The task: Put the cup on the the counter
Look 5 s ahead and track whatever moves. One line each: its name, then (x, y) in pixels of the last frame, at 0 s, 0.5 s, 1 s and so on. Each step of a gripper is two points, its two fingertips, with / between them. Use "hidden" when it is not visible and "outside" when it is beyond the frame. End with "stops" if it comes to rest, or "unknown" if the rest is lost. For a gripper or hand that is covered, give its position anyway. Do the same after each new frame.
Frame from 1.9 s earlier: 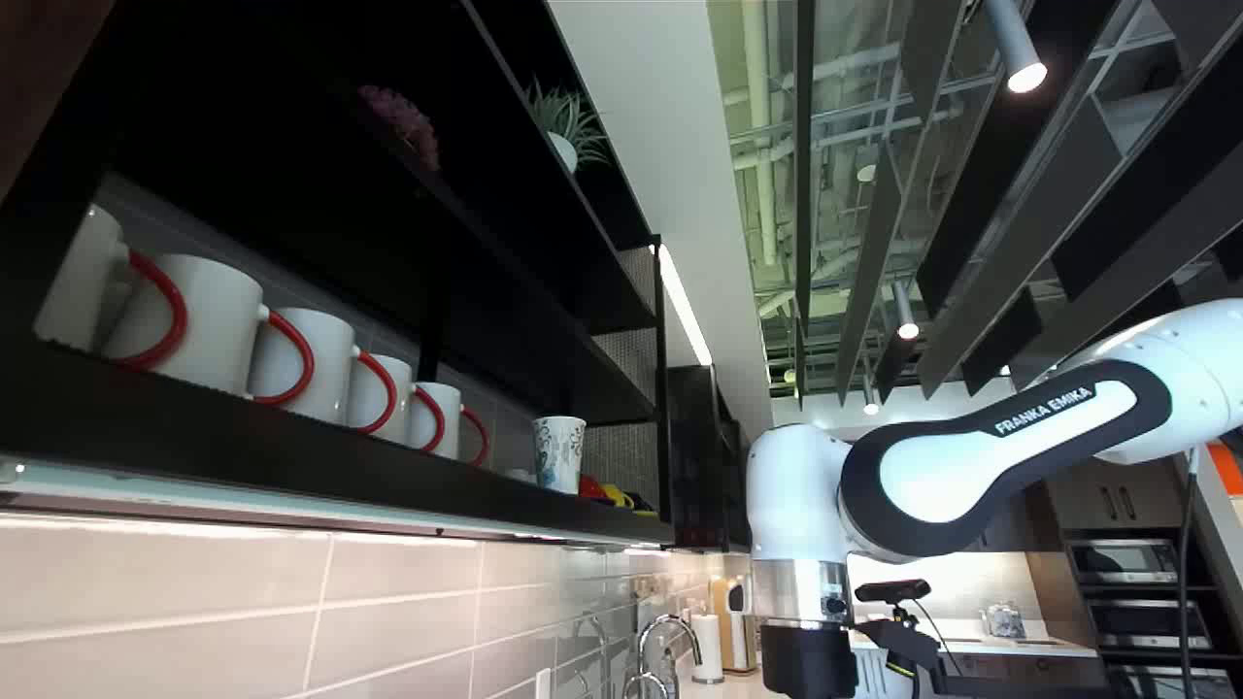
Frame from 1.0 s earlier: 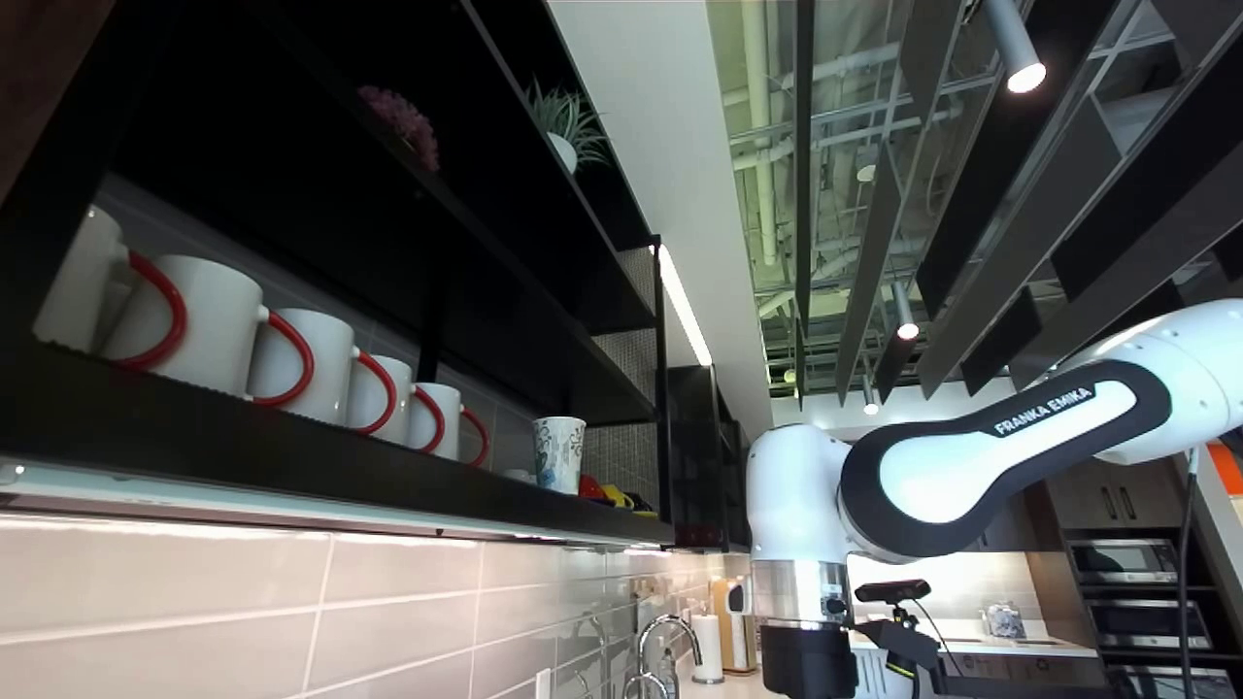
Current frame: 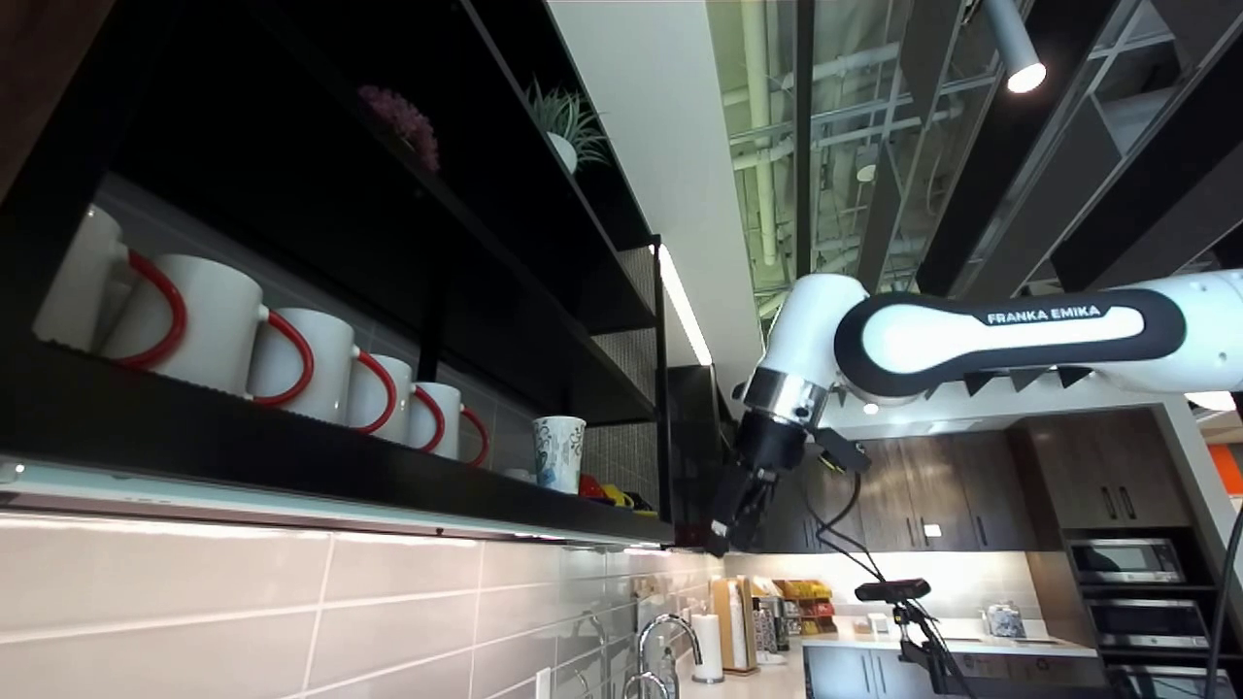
patterned paper cup: (559, 454) (559, 454) (559, 454) (559, 454) (559, 454) (559, 454) (559, 454) (559, 454) (561, 454) (561, 449) (577, 431)
gripper: (738, 546)/(713, 553) (699, 481)/(671, 481) (688, 468)/(654, 464) (669, 440)/(630, 425) (647, 423)/(607, 405) (627, 422)/(588, 404) (612, 427)/(571, 409) (606, 437)/(565, 421) (595, 444)/(572, 435) (584, 440)/(582, 439) (599, 423)/(597, 423)

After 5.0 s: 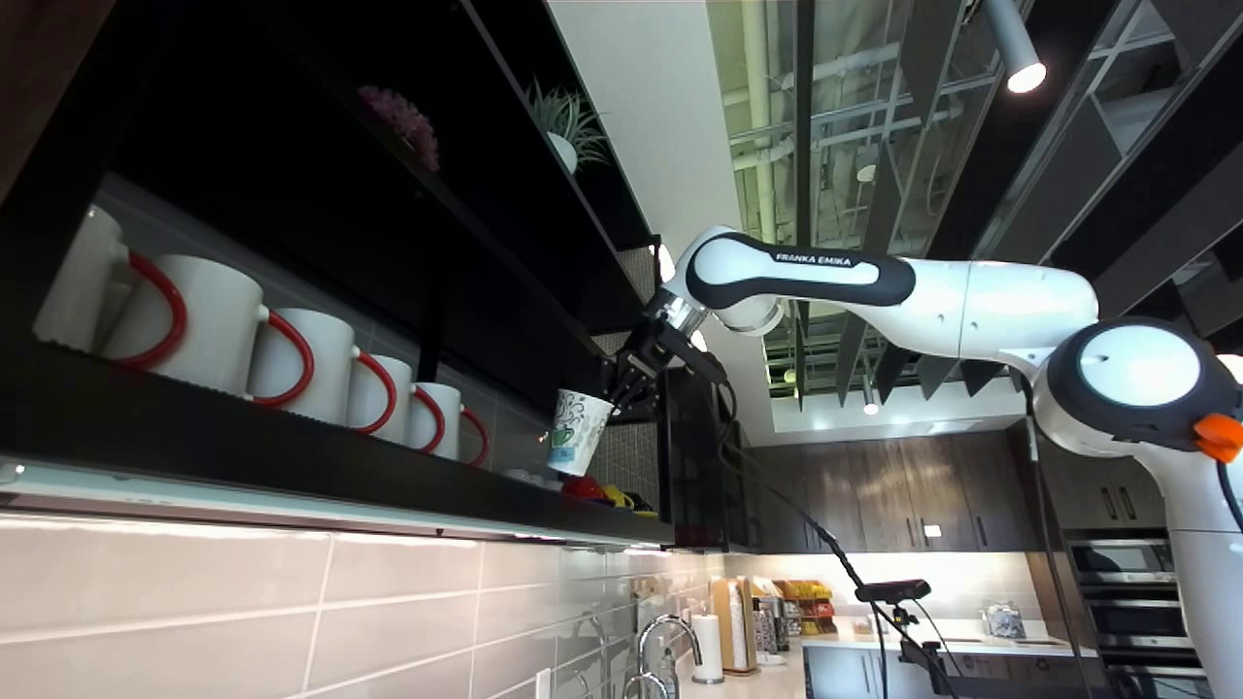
patterned paper cup: (577, 431) (626, 467) (666, 548) (672, 617) (677, 686) hidden hidden hidden hidden hidden hidden
gripper: (599, 423)/(597, 423) (648, 457)/(646, 457) (683, 533)/(682, 532) (692, 579)/(690, 579) (697, 653)/(695, 653) outside outside outside outside outside outside

